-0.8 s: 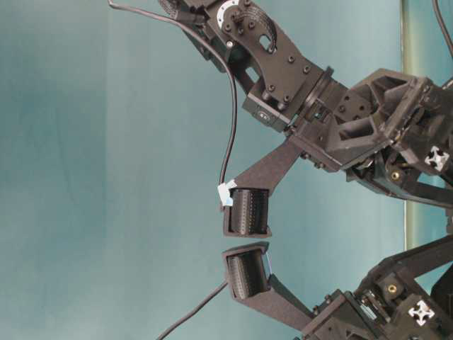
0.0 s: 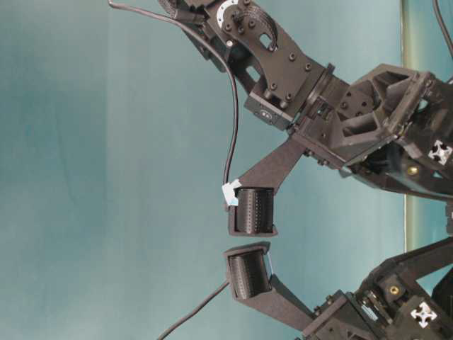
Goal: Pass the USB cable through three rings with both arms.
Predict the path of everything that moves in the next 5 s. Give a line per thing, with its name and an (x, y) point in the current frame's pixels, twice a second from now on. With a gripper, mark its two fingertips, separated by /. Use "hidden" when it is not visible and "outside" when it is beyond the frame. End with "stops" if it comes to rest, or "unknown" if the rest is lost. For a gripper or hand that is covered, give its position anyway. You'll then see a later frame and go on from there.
black USB cable: hidden hidden hidden hidden (439, 253) (432, 254) (424, 253) stops
left gripper: outside outside (442, 190)/(452, 193) (398, 149)/(415, 146) (344, 99)/(369, 89) (321, 69)/(341, 54) (312, 53)/(329, 35) stops
right gripper: outside outside outside outside (452, 268)/(444, 261) (444, 268)/(433, 262) (430, 268)/(419, 261) (425, 264)/(415, 258) stops

